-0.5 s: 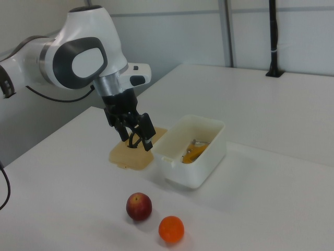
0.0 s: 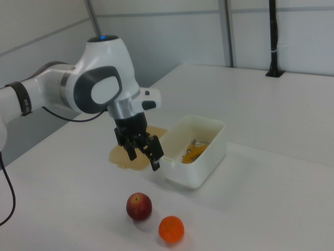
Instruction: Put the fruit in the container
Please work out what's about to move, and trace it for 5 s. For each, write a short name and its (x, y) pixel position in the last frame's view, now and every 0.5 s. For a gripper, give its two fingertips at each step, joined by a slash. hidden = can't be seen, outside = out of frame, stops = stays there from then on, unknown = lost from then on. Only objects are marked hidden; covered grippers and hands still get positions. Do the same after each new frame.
orange: (171, 230) (172, 230) (172, 230) (173, 214) (176, 174) (178, 134) (186, 164) stops
red apple: (139, 207) (139, 207) (139, 207) (139, 207) (139, 207) (139, 207) (139, 207) (139, 207) (139, 207) (143, 189) (148, 166)
gripper: (156, 168)/(135, 159) (173, 200)/(152, 192) (184, 230)/(162, 223) (186, 236)/(168, 230) (193, 176)/(176, 171) (189, 139)/(171, 136) (187, 146)/(168, 139) (150, 169)/(132, 163) (144, 198)/(125, 193) (146, 211)/(129, 206) (152, 178)/(135, 174)

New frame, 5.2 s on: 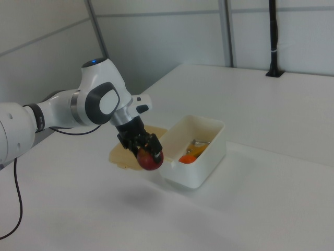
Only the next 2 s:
orange: (188, 164) (191, 162) (194, 159) stops
red apple: (150, 157) (164, 143) (178, 132) (190, 133) (200, 134)
white plastic container: (189, 151) (193, 149) (196, 147) stops
yellow-handled metal tool: (195, 153) (199, 150) (201, 148) stops
gripper: (158, 162)/(141, 159) (176, 148)/(158, 144) (185, 138)/(167, 134) (188, 137)/(168, 131) (163, 146)/(145, 140)

